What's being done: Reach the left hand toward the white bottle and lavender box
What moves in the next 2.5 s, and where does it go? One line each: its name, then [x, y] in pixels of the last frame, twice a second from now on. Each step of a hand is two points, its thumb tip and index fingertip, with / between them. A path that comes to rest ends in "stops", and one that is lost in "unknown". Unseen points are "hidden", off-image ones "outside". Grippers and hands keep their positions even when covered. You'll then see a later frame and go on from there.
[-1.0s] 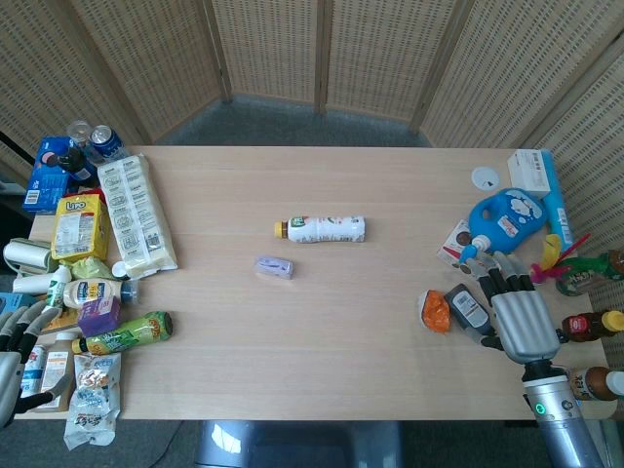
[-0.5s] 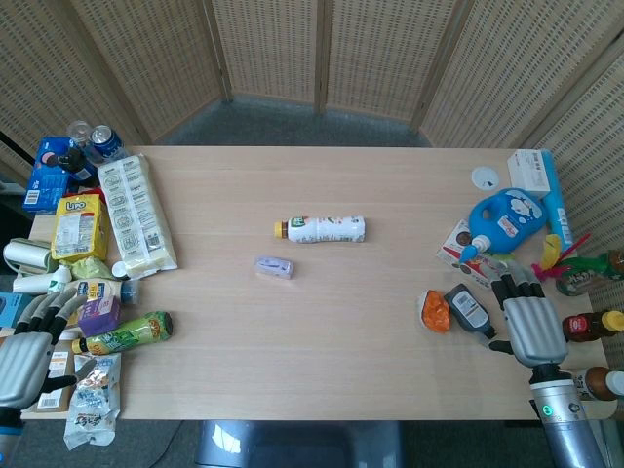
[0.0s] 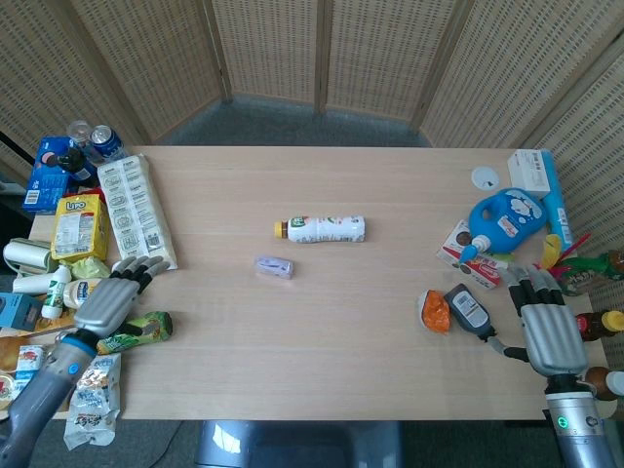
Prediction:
small lavender box: [274, 267] [274, 267] [274, 267] [271, 265] [256, 255] [227, 219]
left robot hand: [154, 330]/[168, 264] [222, 301]/[237, 249] [259, 294]/[272, 246] [267, 287]/[275, 249] [258, 269]/[261, 240] [235, 232]/[230, 200]
right robot hand: [488, 338]/[500, 269] [516, 345]/[532, 276] [536, 351]/[558, 280] [548, 355]/[574, 284] [540, 354]/[565, 285] [530, 356]/[554, 289]

